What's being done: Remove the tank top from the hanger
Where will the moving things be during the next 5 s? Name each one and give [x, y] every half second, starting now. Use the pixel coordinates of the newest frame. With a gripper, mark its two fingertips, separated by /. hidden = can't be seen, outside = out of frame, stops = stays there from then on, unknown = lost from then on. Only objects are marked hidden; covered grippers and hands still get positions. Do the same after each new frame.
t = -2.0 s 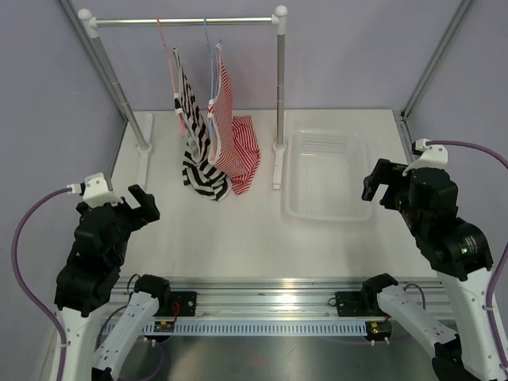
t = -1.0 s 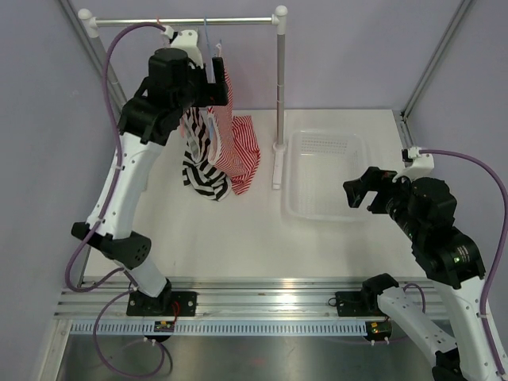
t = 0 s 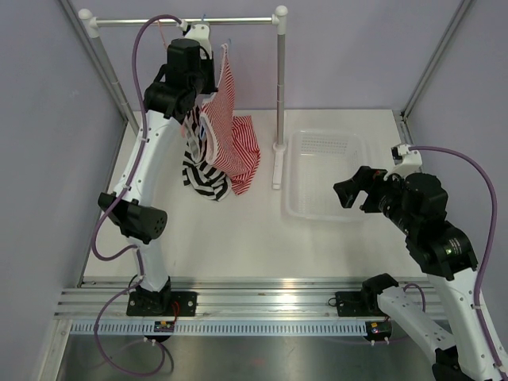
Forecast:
red and white striped tank top: [230, 140] [229, 145] [228, 152] [228, 189] [224, 222] [223, 228] [222, 227] [221, 226] [223, 232] [242, 227] [244, 228]
blue wire hanger: [212, 80] [210, 88] [207, 99] [205, 166] [201, 202] [195, 215] [191, 218] [186, 207] [197, 167] [190, 135] [194, 133]
black and white striped tank top: [198, 144] [197, 145] [194, 146] [190, 131] stops
robot's left gripper: [210, 77]/[210, 77] [205, 68]/[205, 68] [206, 101]/[206, 101] [198, 175]/[198, 175] [196, 211]/[196, 211] [192, 221]/[192, 221] [187, 225]/[187, 225] [177, 227]/[177, 227] [196, 183]/[196, 183] [177, 150]/[177, 150] [191, 140]/[191, 140]
robot's right gripper: [335, 184]/[363, 185] [333, 183]/[361, 183] [328, 173]/[356, 172] [286, 159]/[304, 157] [226, 186]/[242, 179] [231, 172]/[234, 171] [238, 169]/[238, 169] [242, 167]/[242, 167] [248, 182]/[248, 182] [248, 192]/[248, 192] [248, 201]/[272, 189]

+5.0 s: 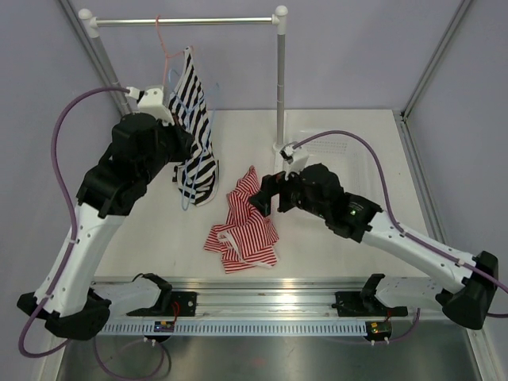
blue wire hanger: [194, 133] [205, 79] [209, 71] [214, 71] stops
robot's left gripper: [192, 137]/[192, 137] [203, 80]/[203, 80] [204, 68]/[204, 68] [213, 76]/[213, 76] [201, 86]/[224, 85] [168, 121]/[199, 120] [138, 199]/[170, 198] [120, 214]/[151, 205] [113, 217]/[145, 205] stops
robot's right gripper: [250, 199]/[274, 188] [265, 198]/[289, 187] [267, 204]/[291, 192] [262, 206]/[286, 194] [255, 210]/[278, 199] [248, 199]/[273, 187] [245, 208]/[269, 196] [242, 222]/[264, 210] [241, 226]/[264, 213] [242, 236]/[250, 230] [240, 213]/[240, 213]

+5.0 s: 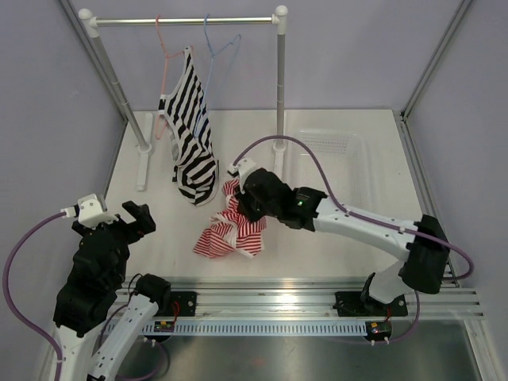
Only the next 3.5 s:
red and white striped tank top: [234, 225] [271, 180] [312, 156] [334, 155] [333, 175] [326, 186] stops
robot's left gripper: [113, 217]/[145, 205] [112, 217]/[143, 204] [113, 217]/[144, 205] [114, 217]/[145, 205] [115, 217]/[146, 205] [117, 215]/[149, 203] [121, 207]/[154, 199] [123, 210]/[157, 202]
robot's right gripper: [241, 208]/[241, 208] [288, 137]/[288, 137] [353, 103]/[353, 103] [359, 107]/[360, 107] [341, 136]/[341, 136] [318, 154]/[346, 155] [366, 160]/[401, 166] [379, 194]/[415, 200]

